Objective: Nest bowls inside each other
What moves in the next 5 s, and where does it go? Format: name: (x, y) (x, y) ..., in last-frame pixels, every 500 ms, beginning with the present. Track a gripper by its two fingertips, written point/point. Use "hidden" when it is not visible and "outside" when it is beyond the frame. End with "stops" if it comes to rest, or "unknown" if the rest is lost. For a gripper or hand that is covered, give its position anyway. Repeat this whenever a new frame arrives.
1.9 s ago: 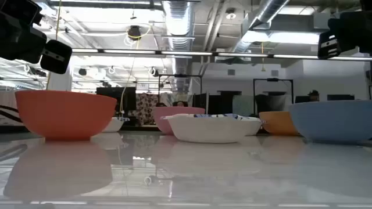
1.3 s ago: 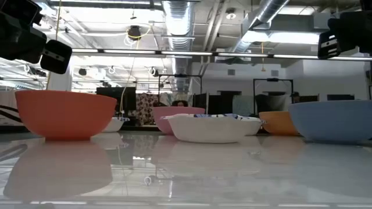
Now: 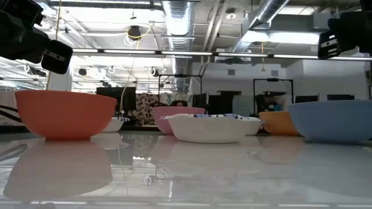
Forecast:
white paper bowl with blue pattern: (108, 124) (108, 124) (108, 124) (108, 124) (108, 124) (108, 124) (108, 124) (108, 124) (108, 124) (110, 111) (115, 89)
robot's left gripper: (45, 38)/(45, 38) (48, 17)/(48, 17) outside (84, 10)/(84, 10) (90, 14)/(85, 5) (99, 42)/(101, 42) (93, 77)/(93, 77) (97, 101)/(95, 103) (99, 118)/(98, 121) (98, 122)/(98, 122) (111, 93)/(111, 93)
robot's right gripper: (341, 19)/(328, 25) (339, 25)/(328, 26) (342, 23)/(329, 28) (332, 4)/(321, 14) (307, 2)/(302, 10) (292, 19)/(288, 30) (290, 22)/(286, 34) (290, 26)/(286, 37) (290, 29)/(286, 40) (289, 30)/(285, 41) (281, 40)/(284, 51)

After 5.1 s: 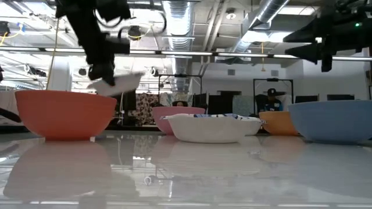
white paper bowl with blue pattern: (116, 85) (145, 56) (167, 52) (174, 53) (173, 54) (175, 56) (178, 58) (184, 66) (194, 83) (217, 92) (233, 93)
robot's left gripper: (116, 82)/(116, 82) (142, 52)/(142, 52) (155, 59)/(155, 59) (161, 60)/(161, 60) (161, 60)/(161, 60) (162, 60)/(162, 60) (163, 60)/(163, 60) (168, 61)/(168, 64) (168, 48)/(170, 60) (163, 14)/(172, 19) outside
robot's right gripper: (280, 41)/(284, 53) (259, 37)/(267, 47) (222, 20)/(229, 31) (196, 31)/(205, 38) (195, 47)/(205, 51) (197, 45)/(207, 49) (197, 55)/(205, 60) (200, 60)/(200, 61) (208, 73)/(208, 73) (239, 86)/(239, 86) (255, 88)/(255, 89)

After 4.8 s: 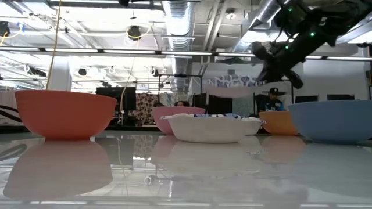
white paper bowl with blue pattern: (234, 87) (232, 102) (233, 112) (235, 119) (237, 124) stops
white paper bowl with blue pattern: (209, 128) (209, 128) (209, 128) (209, 128) (209, 128) (209, 128) (209, 128) (212, 125) (210, 124) (228, 101) (241, 84)
robot's left gripper: outside (162, 4)/outside (162, 3)/outside (161, 6)/outside (161, 11)/(163, 1) (156, 19)/(155, 5) (154, 22)/(153, 8) (153, 24)/(152, 11) stops
robot's right gripper: (255, 84)/(255, 84) (254, 103)/(254, 103) (252, 105)/(255, 107) (249, 103)/(260, 108) (242, 87)/(250, 95) (234, 89)/(243, 99) (230, 113)/(241, 118) (234, 128)/(245, 131) (231, 119)/(232, 119) (241, 76)/(241, 76) (263, 85)/(263, 85)

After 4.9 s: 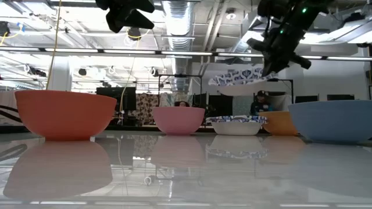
white paper bowl with blue pattern: (242, 82) (240, 92) (239, 103) (238, 111) (237, 118) stops
orange plastic bowl: (283, 123) (283, 123) (283, 123) (283, 123) (283, 123) (283, 123) (283, 123) (283, 123) (287, 122) (289, 111) (255, 92)
robot's left gripper: (153, 25)/(153, 11) (152, 25)/(153, 11) (152, 25)/(153, 10) (153, 25)/(153, 10) (152, 25)/(153, 10) (151, 28)/(151, 14) (148, 31)/(147, 18) (146, 12)/outside (141, 31)/(140, 18) (136, 26)/(135, 11) (131, 17)/(129, 2)
robot's right gripper: (262, 80)/(262, 81) (252, 98)/(252, 98) (254, 106)/(254, 106) (254, 108)/(256, 109) (251, 106)/(259, 111) (248, 102)/(257, 107) (277, 107)/(282, 105) (281, 112)/(284, 109) (287, 116)/(289, 114) (284, 108)/(284, 108) (234, 67)/(234, 67)

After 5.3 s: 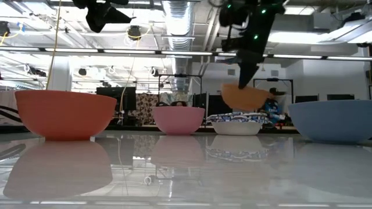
orange plastic bowl: (246, 98) (240, 109) (238, 110) (237, 115) stops
blue plastic bowl: (335, 121) (335, 121) (335, 121) (335, 121) (335, 121) (335, 121) (335, 121) (329, 121) (320, 121) (287, 102) (248, 78)
robot's left gripper: (130, 19)/(128, 4) (129, 21)/(126, 5) (128, 22)/(125, 6) (127, 24)/(124, 9) (126, 19)/(121, 2) (124, 15)/outside (123, 17)/outside (122, 19)/(115, 2) (122, 19)/(115, 2) (121, 21)/(114, 4) (118, 25)/(112, 9)
robot's right gripper: (240, 89)/(240, 89) (236, 100)/(236, 100) (234, 100)/(235, 100) (233, 85)/(234, 85) (304, 87)/(307, 88) (329, 93)/(335, 92) (341, 107)/(353, 103) (337, 116)/(348, 113) (340, 117)/(341, 117) (304, 99)/(304, 99) (263, 77)/(264, 77)

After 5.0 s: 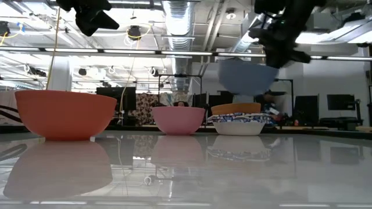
blue plastic bowl: (248, 78) (234, 88) (242, 105) (241, 110) stops
robot's left gripper: (118, 25)/(112, 9) (118, 26)/(112, 9) (117, 28)/(111, 12) (117, 28)/(111, 12) (119, 30)/(114, 16) (115, 34)/(110, 19) (115, 34)/(111, 19) (115, 34)/(110, 20) (115, 34)/(110, 19) (115, 33)/(111, 19) (120, 32)/(116, 16)
robot's right gripper: (263, 77)/(264, 77) (249, 88)/(250, 88) (258, 102)/(259, 102) (255, 98)/(262, 100) (234, 86)/(238, 88) (240, 118)/(241, 118) (245, 124)/(246, 124) (243, 96)/(246, 97) (328, 55)/(329, 58) outside outside

